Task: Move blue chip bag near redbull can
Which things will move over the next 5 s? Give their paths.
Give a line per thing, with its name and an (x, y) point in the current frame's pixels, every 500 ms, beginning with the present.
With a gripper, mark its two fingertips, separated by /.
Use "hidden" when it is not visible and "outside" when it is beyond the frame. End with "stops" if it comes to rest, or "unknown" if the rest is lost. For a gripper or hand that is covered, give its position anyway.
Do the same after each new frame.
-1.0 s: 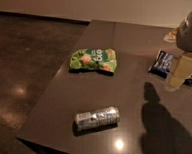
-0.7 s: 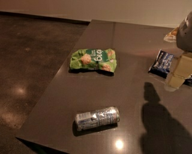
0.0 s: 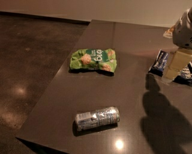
blue chip bag: (175, 67) (175, 67) (175, 67) (175, 67) (175, 67) (175, 67) (175, 66) (174, 65) (170, 63) (166, 65) (157, 70)
robot gripper: (166, 81)/(164, 35) (162, 76)/(161, 36) (163, 73)/(163, 38) (165, 73)/(165, 41) (167, 75)/(168, 45) (167, 75)/(168, 50) (165, 71)/(167, 60) (163, 68)/(164, 61) (160, 64)/(161, 58) (156, 66)/(157, 59) (147, 71)/(148, 64)

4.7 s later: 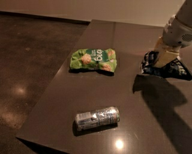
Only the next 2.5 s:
blue chip bag: (164, 66) (153, 73) (142, 80) (136, 85) (131, 88) (126, 91)
robot gripper: (155, 66)/(155, 60) (143, 73)/(144, 66) (132, 81)/(133, 73) (126, 85)/(127, 77) (122, 89)/(122, 81) (120, 92)/(118, 76)

